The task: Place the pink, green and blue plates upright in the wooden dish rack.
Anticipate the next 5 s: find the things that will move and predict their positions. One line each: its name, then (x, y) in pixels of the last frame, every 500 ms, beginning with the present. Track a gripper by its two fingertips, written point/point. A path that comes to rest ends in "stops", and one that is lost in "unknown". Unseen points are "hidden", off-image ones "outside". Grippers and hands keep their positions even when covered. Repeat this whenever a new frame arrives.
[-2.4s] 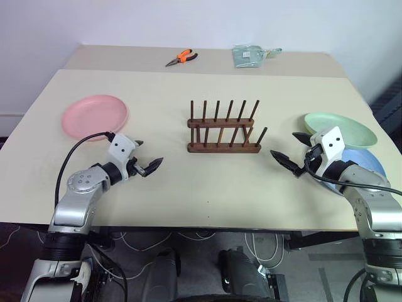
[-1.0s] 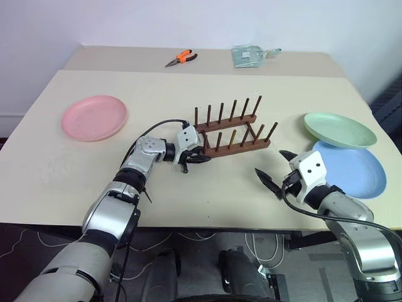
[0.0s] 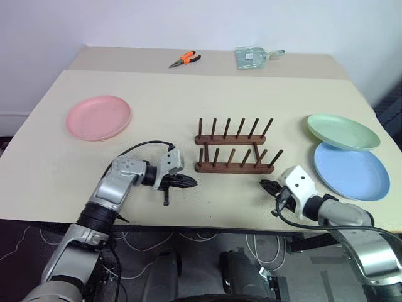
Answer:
wooden dish rack: (234, 149) (231, 140) (228, 131) (234, 131) stops
pink plate: (99, 118) (95, 120) (89, 122) (96, 118) (107, 116) (134, 82) (232, 67) (256, 77) (280, 86) (281, 98) (275, 110)
green plate: (344, 132) (339, 130) (332, 127) (341, 131) stops
blue plate: (352, 171) (347, 168) (342, 165) (349, 171) stops
left gripper: (195, 181)/(198, 184) (194, 165)/(197, 171) (175, 148)/(178, 155) (70, 115)/(73, 126) (84, 127)/(86, 133) (102, 92)/(105, 96) (189, 57)/(191, 60) (195, 75)/(202, 86) (200, 93)/(213, 111) (215, 112)/(228, 133) (224, 130)/(235, 152)
right gripper: (259, 182)/(262, 180) (253, 175)/(262, 166) (249, 171)/(269, 150) (241, 174)/(259, 152) (241, 173)/(260, 152) (240, 155)/(260, 129) (235, 79)/(231, 113) (252, 87)/(252, 106) (269, 95)/(273, 100) (273, 102)/(285, 99) (273, 107)/(298, 97)

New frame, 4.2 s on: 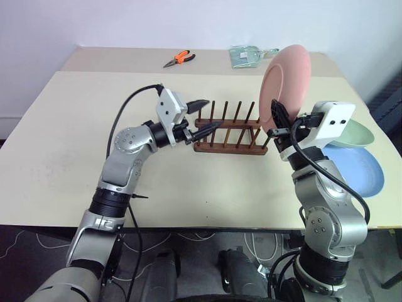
pink plate: (285, 91) (279, 103) (273, 112) stops
green plate: (340, 131) (340, 131) (339, 130) (342, 122) (364, 86) (335, 37) (264, 69) (246, 101) (240, 109) stops
blue plate: (348, 170) (348, 170) (348, 169) (347, 167) (347, 167) (348, 167) (349, 167) (349, 167) (348, 167) (347, 166) (359, 169)
left gripper: (210, 101)/(224, 121) (219, 119)/(231, 141) (226, 133)/(237, 156) (225, 130)/(236, 152) (212, 118)/(225, 137) (185, 107)/(198, 124) (180, 119)/(192, 135) (183, 126)/(194, 143) (192, 131)/(202, 149) (206, 139)/(214, 159) (212, 141)/(220, 162)
right gripper: (273, 99)/(278, 100) (273, 104)/(290, 98) (289, 115)/(312, 104) (353, 136)/(358, 128) (352, 111)/(358, 110) (313, 61)/(326, 62) (256, 77)/(264, 78) (237, 96)/(254, 95) (260, 122)/(287, 115) (308, 165)/(339, 148) (333, 176)/(339, 168)

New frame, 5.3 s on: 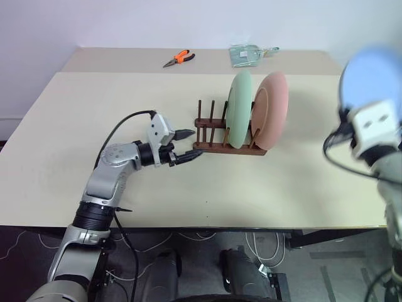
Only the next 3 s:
blue plate: (376, 89) (244, 35) (206, 89) (213, 79) (216, 102) (209, 108) (215, 109)
left gripper: (196, 132)/(204, 151) (165, 123)/(178, 138) (162, 130)/(174, 145) (166, 132)/(177, 147) (171, 135)/(182, 151) (176, 138)/(187, 154) (154, 137)/(166, 152)
right gripper: (344, 106)/(353, 104) (244, 23)/(258, 26) (206, 70)/(210, 71) (215, 58)/(219, 59) (217, 79)/(221, 79) (209, 59)/(217, 60) (313, 123)/(340, 112)

